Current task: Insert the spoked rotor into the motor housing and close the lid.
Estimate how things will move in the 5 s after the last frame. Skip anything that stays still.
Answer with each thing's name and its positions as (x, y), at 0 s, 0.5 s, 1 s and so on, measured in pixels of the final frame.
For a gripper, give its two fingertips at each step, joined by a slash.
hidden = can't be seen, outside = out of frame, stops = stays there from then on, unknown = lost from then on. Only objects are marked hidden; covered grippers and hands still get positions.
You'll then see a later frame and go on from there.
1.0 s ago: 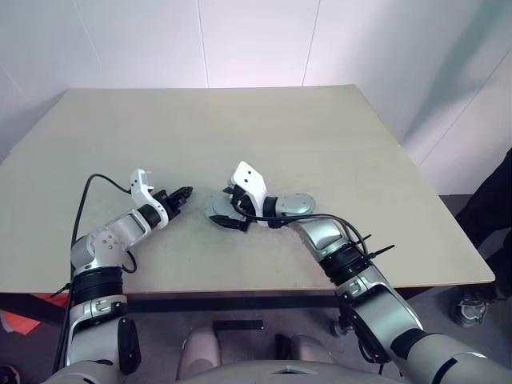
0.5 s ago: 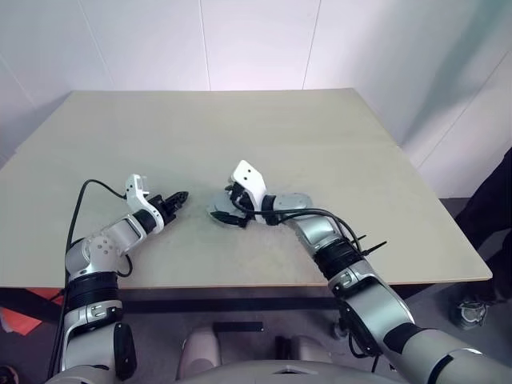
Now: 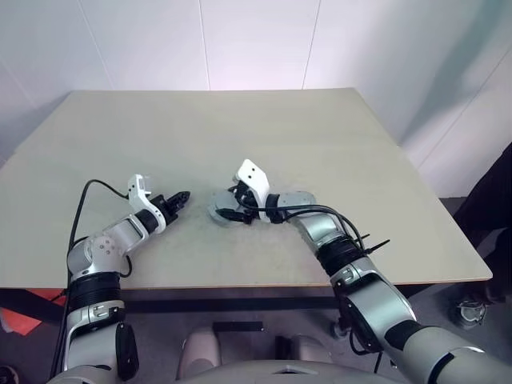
grey round lid: (226, 205) (227, 205) (228, 205) (229, 205) (231, 205) (231, 206) (230, 206) (228, 206) (225, 203) (224, 201) (220, 193)
grey motor housing: (226, 210) (228, 210) (229, 210) (230, 210) (232, 211) (232, 211) (230, 212) (229, 212) (226, 209) (225, 207) (221, 199)
left gripper: (190, 192)/(189, 195) (190, 191)/(188, 194) (190, 193)/(188, 196) (215, 195)/(214, 198) (218, 203)/(216, 206) (217, 204)/(216, 207) (217, 202)/(215, 206) (216, 201)/(214, 205) (213, 198)/(211, 202) (211, 196)/(210, 200) (206, 187)/(206, 194)
right gripper: (215, 210)/(226, 190) (216, 211)/(227, 190) (217, 210)/(228, 190) (217, 210)/(228, 190) (221, 212)/(235, 189) (229, 203)/(242, 188) (228, 201)/(239, 200) (228, 198)/(237, 211) (226, 196)/(233, 209) (225, 194)/(231, 207) (224, 186)/(228, 199)

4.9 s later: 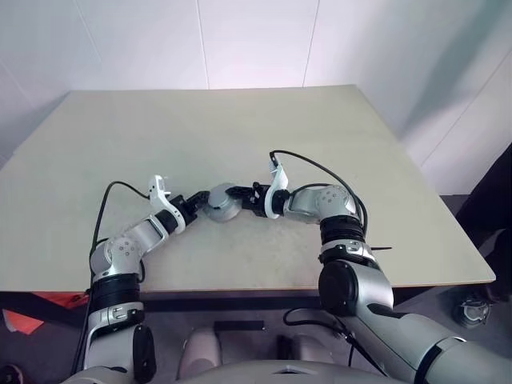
grey round lid: (222, 198) (213, 172) (205, 147) (203, 149) (201, 152) (182, 162) (121, 182) (110, 187) (109, 183) (113, 184) (105, 186)
grey motor housing: (222, 204) (214, 178) (206, 153) (205, 156) (203, 158) (184, 167) (124, 186) (113, 192) (111, 188) (115, 189) (107, 191)
left gripper: (210, 192)/(208, 198) (194, 166)/(198, 180) (178, 140)/(189, 162) (196, 136)/(203, 160) (209, 141)/(209, 160) (187, 152)/(188, 168) (124, 168)/(128, 185) (102, 165)/(108, 189) (54, 165)/(62, 189) (187, 144)/(210, 147) (211, 183)/(233, 195)
right gripper: (225, 191)/(229, 204) (219, 166)/(223, 180) (213, 140)/(217, 156) (210, 142)/(215, 158) (214, 139)/(220, 155) (230, 122)/(243, 141) (244, 130)/(255, 145) (236, 140)/(248, 154) (234, 142)/(246, 157) (295, 154)/(316, 144) (301, 168)/(321, 154)

